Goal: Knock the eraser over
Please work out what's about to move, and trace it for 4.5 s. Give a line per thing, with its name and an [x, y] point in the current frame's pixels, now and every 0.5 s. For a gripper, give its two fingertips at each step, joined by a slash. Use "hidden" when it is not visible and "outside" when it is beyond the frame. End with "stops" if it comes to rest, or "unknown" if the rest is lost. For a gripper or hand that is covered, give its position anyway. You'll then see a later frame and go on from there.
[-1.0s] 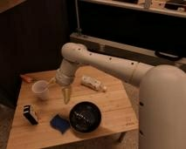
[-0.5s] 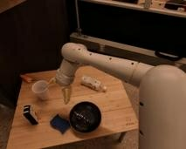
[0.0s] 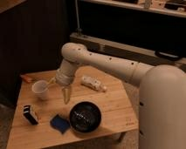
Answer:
black and white eraser: [31, 115] [31, 115] [31, 115] [31, 115] [31, 115] [31, 115] [31, 115] [32, 115] [39, 114] [49, 109]
robot's right gripper: [65, 103]/[48, 89] [65, 103]/[48, 89] [65, 103]/[48, 89] [56, 101]/[38, 91] [23, 104]/[16, 103] [5, 109]/[3, 110] [9, 110]/[7, 111] [12, 113]/[10, 113] [25, 116]/[23, 116] [47, 117]/[45, 117]

